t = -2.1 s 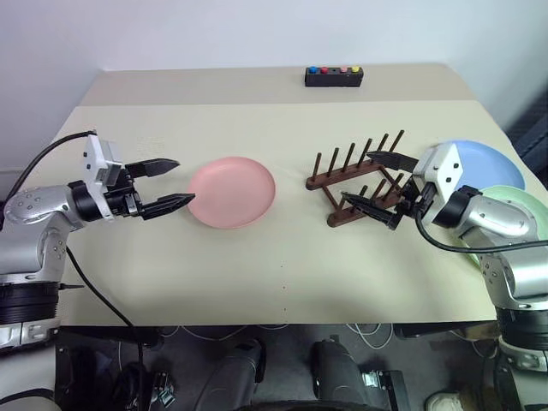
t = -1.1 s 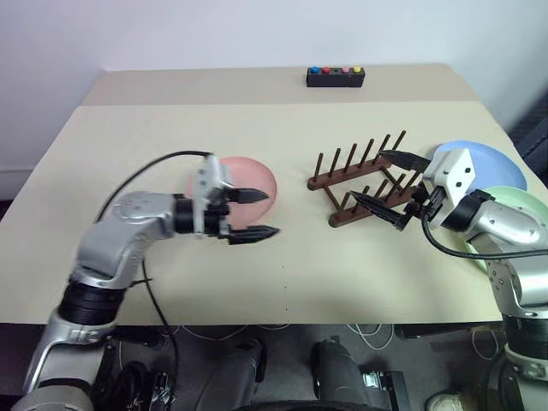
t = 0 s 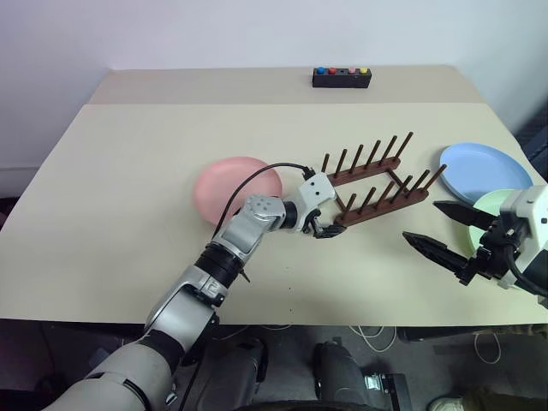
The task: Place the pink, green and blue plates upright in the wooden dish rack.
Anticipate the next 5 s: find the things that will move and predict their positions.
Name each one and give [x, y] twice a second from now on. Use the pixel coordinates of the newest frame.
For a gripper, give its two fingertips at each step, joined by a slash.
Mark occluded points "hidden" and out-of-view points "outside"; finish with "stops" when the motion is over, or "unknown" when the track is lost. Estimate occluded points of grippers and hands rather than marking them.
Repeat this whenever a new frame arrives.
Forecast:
wooden dish rack: [372, 183] [373, 182] [371, 178] [370, 184] [370, 196] [371, 201] [371, 201] [370, 195] [366, 181] [361, 169] [357, 165]
left gripper: [330, 198]/[346, 229] [342, 213]/[352, 228] [330, 211]/[335, 220] [313, 195]/[319, 210] [300, 178]/[310, 201] [304, 213]/[307, 222] [347, 250]/[351, 254] [347, 230]/[349, 234] [337, 212]/[339, 216] [330, 199]/[332, 201] [330, 195]/[332, 198]
right gripper: [432, 203]/[402, 233] [436, 201]/[404, 230] [439, 197]/[406, 227] [432, 196]/[401, 226] [419, 197]/[391, 227] [401, 220]/[391, 230] [400, 245]/[398, 248] [404, 235]/[401, 238] [402, 217]/[399, 219] [396, 201]/[393, 204] [390, 197]/[388, 199]

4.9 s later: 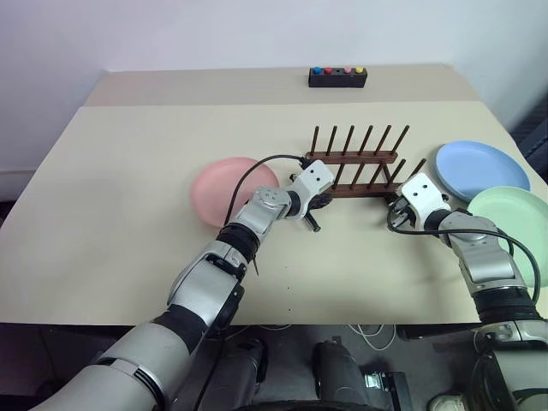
pink plate: [233, 193] [233, 193] [233, 193] [233, 193] [233, 193] [233, 193] [233, 193] [233, 193] [236, 196] [239, 157] [244, 90]
left gripper: [330, 196]/[333, 199] [329, 192]/[332, 195] [324, 187]/[330, 198] [255, 163]/[268, 188] [203, 156]/[220, 175] [192, 175]/[210, 182] [184, 192]/[200, 191] [194, 194]/[201, 193] [199, 192]/[203, 190] [199, 158]/[202, 156] [203, 112]/[205, 109]
right gripper: [390, 198]/[388, 200] [391, 189]/[388, 193] [409, 180]/[395, 191] [425, 169]/[397, 195] [405, 161]/[381, 192] [390, 166]/[366, 196] [379, 168]/[355, 199] [381, 168]/[356, 199] [383, 169]/[357, 200] [382, 164]/[356, 196] [372, 154]/[345, 189]

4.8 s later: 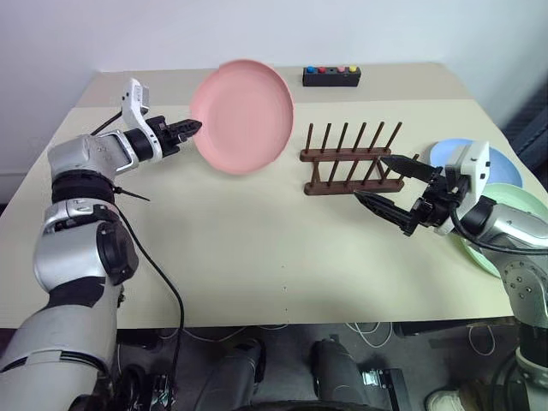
pink plate: [241, 116] [247, 60] [242, 43] [281, 31] [303, 34] [326, 38] [362, 36] [430, 19] [437, 46] [418, 92] [416, 107]
left gripper: [200, 126]/[203, 124] [206, 95]/[208, 92] [218, 99]/[220, 97] [243, 84]/[245, 81] [258, 83]/[260, 79] [273, 83]/[276, 77] [278, 86]/[283, 79] [259, 111]/[269, 114] [260, 138]/[276, 156] [265, 149]/[277, 172] [264, 150]/[277, 173]
right gripper: [380, 158]/[354, 192] [363, 149]/[336, 185] [355, 122]/[319, 170] [310, 110]/[301, 155] [308, 112]/[303, 142] [306, 113]/[304, 129] [315, 103]/[316, 107] [392, 41]/[391, 44] [447, 21]/[446, 23] [437, 55]/[437, 60] [437, 62]/[439, 71]

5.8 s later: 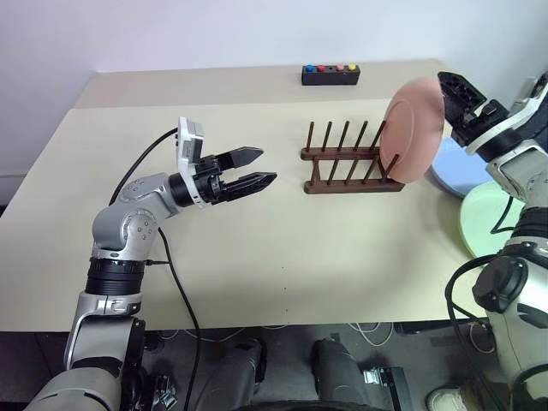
green plate: [515, 233] [515, 233] [515, 233] [515, 233] [514, 230] [517, 192] [519, 71] [467, 14] [401, 10] [402, 57] [389, 83]
left gripper: [264, 152]/[277, 175] [264, 154]/[276, 178] [265, 161]/[270, 193] [275, 172]/[274, 208] [277, 175]/[277, 211] [274, 169]/[277, 204] [272, 158]/[278, 192] [265, 152]/[272, 184] [256, 148]/[266, 180] stops
right gripper: [438, 72]/[442, 88] [482, 57]/[472, 73] [510, 122]/[465, 127] [490, 210]/[454, 217] [475, 238]/[462, 242] [486, 192]/[483, 195] [511, 55]/[509, 57] [486, 0]/[484, 0] [439, 2]/[437, 3] [434, 18]/[432, 22] [421, 49]/[420, 52]

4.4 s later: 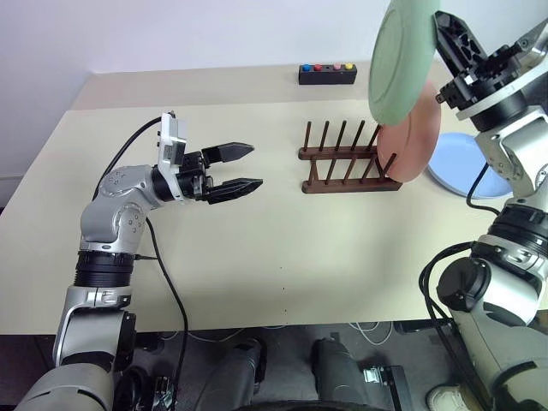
pink plate: [412, 130] [412, 130] [412, 130] [412, 130] [412, 133] [412, 134] [412, 134] [412, 134] [412, 146] [412, 144] [414, 141]
green plate: [404, 51] [391, 80] [379, 95] [376, 112] [372, 120] [370, 126] [370, 126] [370, 126] [375, 115] [371, 129] [368, 137]
right gripper: [436, 11]/[434, 15] [425, 45]/[423, 49] [408, 63]/[406, 67] [399, 81]/[398, 85] [396, 78]/[394, 97] [387, 84]/[392, 98] [396, 124]/[374, 132] [387, 144]/[362, 166] [370, 156]/[363, 161] [373, 153]/[358, 168] [376, 153]/[357, 178]

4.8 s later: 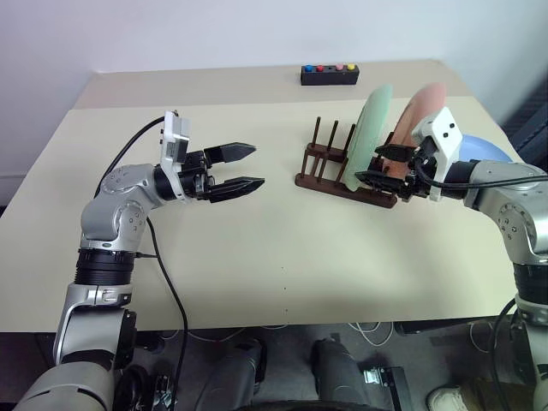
blue plate: [476, 170] [476, 170] [476, 170] [476, 170] [476, 170] [476, 170] [476, 170] [488, 164] [484, 157] [485, 149] [462, 85]
left gripper: [256, 148]/[265, 179] [257, 148]/[266, 179] [258, 149]/[267, 180] [260, 148]/[268, 179] [279, 160]/[289, 194] [322, 174]/[340, 207] [351, 176]/[369, 217] [371, 178]/[385, 223] [366, 173]/[382, 215] [363, 168]/[380, 209] [347, 117]/[375, 148]
right gripper: [375, 150]/[355, 175] [378, 157]/[360, 183] [381, 163]/[366, 190] [435, 123]/[412, 146] [471, 136]/[442, 153] [470, 170]/[443, 185] [455, 173]/[431, 191] [449, 191]/[444, 194] [456, 167]/[452, 170] [466, 142]/[463, 146] [452, 74]/[449, 78]

